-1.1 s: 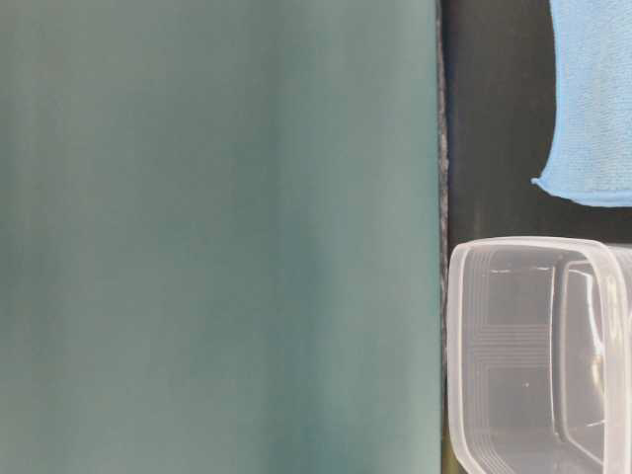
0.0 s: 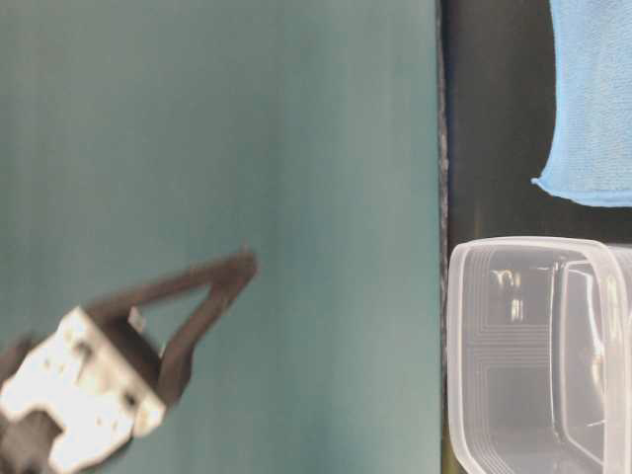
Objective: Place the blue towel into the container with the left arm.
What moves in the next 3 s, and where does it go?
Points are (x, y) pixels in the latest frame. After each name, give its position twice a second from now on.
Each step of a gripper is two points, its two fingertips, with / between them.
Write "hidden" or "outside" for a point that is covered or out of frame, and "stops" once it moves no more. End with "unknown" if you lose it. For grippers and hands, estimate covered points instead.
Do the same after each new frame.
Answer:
blue towel: (594, 103) (594, 103) (594, 103) (599, 101) (379, 135) (349, 279) (423, 358)
black robot gripper: (250, 255)/(255, 265) (429, 116)/(431, 131) (601, 67)/(601, 86) (630, 65)/(630, 84) (352, 120)/(354, 129) (295, 296)/(297, 305) (372, 383)/(375, 394)

